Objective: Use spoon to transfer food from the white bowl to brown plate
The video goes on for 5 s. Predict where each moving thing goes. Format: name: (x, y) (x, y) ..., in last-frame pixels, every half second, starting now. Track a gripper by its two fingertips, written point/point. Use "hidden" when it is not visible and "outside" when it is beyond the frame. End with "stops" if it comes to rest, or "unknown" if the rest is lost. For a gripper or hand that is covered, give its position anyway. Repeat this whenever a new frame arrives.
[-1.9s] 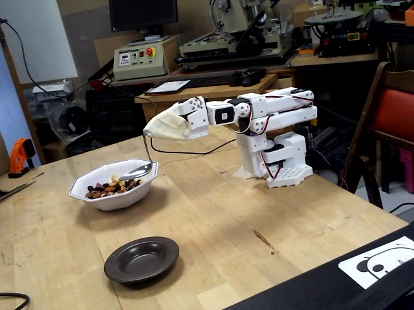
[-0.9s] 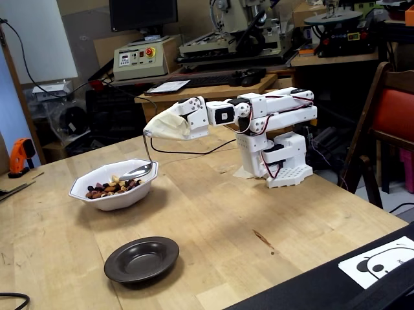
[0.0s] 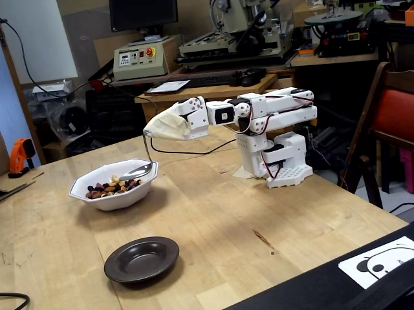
bent metal spoon: (144, 165) (144, 165) (144, 165) (144, 165) (144, 165) (139, 151) (139, 148) (126, 138) (122, 132) (129, 151) (138, 171)
taped white gripper: (144, 130)/(146, 135) (144, 130)/(146, 135) (144, 130)/(146, 135) (144, 130)/(146, 135) (144, 130)/(146, 135) (142, 116)/(143, 121) (137, 112)/(139, 117) (120, 105)/(122, 110) (115, 100)/(117, 105) (117, 121)/(120, 125) (121, 145)/(125, 149)

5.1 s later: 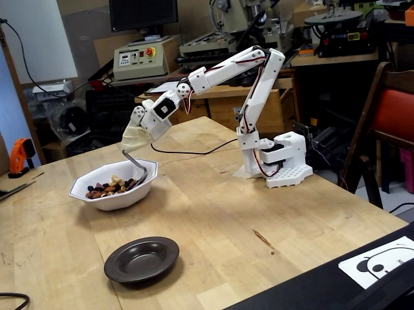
bent metal spoon: (140, 173) (115, 168) (123, 174) (124, 174) (126, 176) (129, 180) (131, 180) (129, 182) (124, 185) (119, 188) (104, 181)
light brown nut: (111, 194) (111, 194) (111, 194) (111, 194) (111, 194) (111, 194) (111, 194) (110, 194) (108, 194) (106, 194) (92, 186)
pale cream nut: (120, 192) (120, 192) (120, 192) (120, 192) (119, 192) (117, 193) (117, 193) (116, 193) (114, 193) (111, 191) (97, 185)
taped white gripper: (122, 149)/(125, 152) (104, 139)/(107, 144) (109, 147)/(113, 151) (110, 147)/(113, 152) (113, 150)/(116, 154) (118, 154)/(121, 158) (121, 154)/(123, 159) (119, 157)/(122, 161) (117, 162)/(119, 166) (116, 164)/(118, 169) (104, 154)/(105, 158)

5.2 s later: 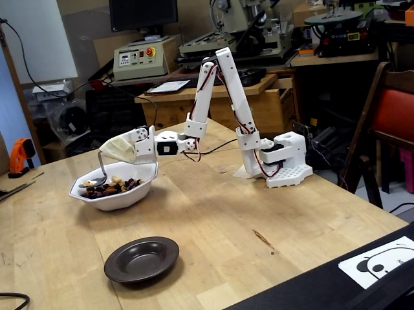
bent metal spoon: (98, 178) (103, 182) (103, 182) (96, 169) (92, 158) (94, 151) (100, 148) (104, 143) (106, 155) (114, 163) (129, 170)
light brown nut: (87, 183) (92, 189) (92, 189) (85, 174) (81, 163) (83, 157) (90, 155) (93, 150) (94, 163) (102, 173) (117, 182)
pale cream nut: (92, 183) (98, 188) (98, 188) (91, 174) (87, 163) (89, 156) (96, 153) (99, 149) (101, 161) (108, 172) (123, 181)
taped white gripper: (99, 150)/(100, 154) (103, 154)/(105, 159) (103, 154)/(105, 159) (100, 141)/(101, 146) (98, 129)/(99, 135) (98, 121)/(99, 126) (101, 116)/(102, 121) (105, 110)/(106, 115) (107, 118)/(108, 123) (114, 124)/(115, 129) (128, 129)/(130, 135)

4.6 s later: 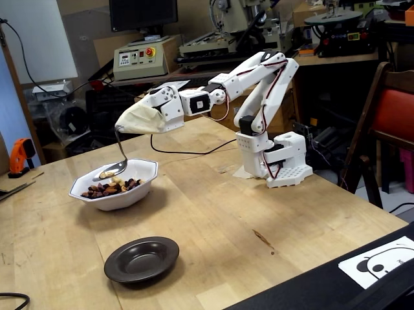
bent metal spoon: (116, 165) (132, 171) (139, 174) (144, 176) (149, 196) (150, 200) (147, 207) (143, 213) (141, 218) (145, 225) (147, 235)
light brown nut: (103, 175) (120, 184) (128, 186) (134, 188) (140, 209) (141, 213) (137, 221) (134, 229) (131, 233) (135, 241) (135, 253)
pale cream nut: (110, 174) (127, 183) (134, 185) (140, 187) (146, 206) (147, 211) (143, 218) (139, 225) (137, 229) (141, 238) (141, 249)
taped white gripper: (115, 125)/(117, 130) (131, 130)/(133, 136) (138, 132)/(140, 137) (144, 132)/(146, 138) (144, 153)/(148, 158) (145, 158)/(148, 162) (141, 165)/(144, 170) (137, 173)/(141, 178) (135, 178)/(138, 182) (137, 186)/(141, 191) (138, 197)/(142, 201)

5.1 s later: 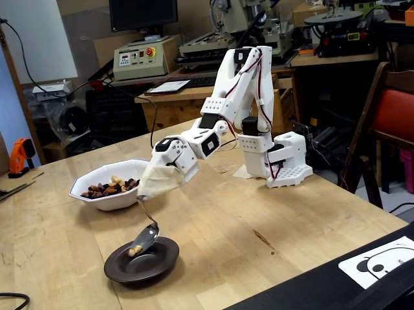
bent metal spoon: (146, 234) (139, 228) (135, 225) (135, 225) (135, 225) (136, 226) (139, 227) (136, 226) (134, 225) (131, 223) (128, 221)
light brown nut: (132, 252) (124, 246) (119, 244) (119, 243) (119, 243) (120, 243) (151, 258) stops
pale cream nut: (138, 249) (129, 244) (125, 241) (125, 241) (125, 241) (126, 241) (131, 244) (128, 242) (125, 241) (122, 238) (149, 256)
taped white gripper: (137, 196)/(141, 200) (134, 191)/(138, 194) (133, 189)/(136, 192) (133, 189)/(136, 192) (133, 189)/(137, 193) (136, 189)/(140, 193) stops

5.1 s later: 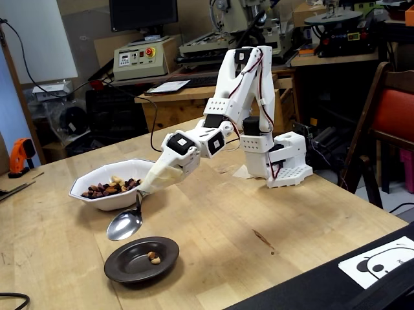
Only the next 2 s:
bent metal spoon: (128, 220) (133, 225) (109, 186) (110, 158) (120, 155)
taped white gripper: (138, 189)/(142, 194) (137, 189)/(141, 194) (113, 150)/(116, 155) (117, 122)/(119, 127) (127, 119)/(129, 124)

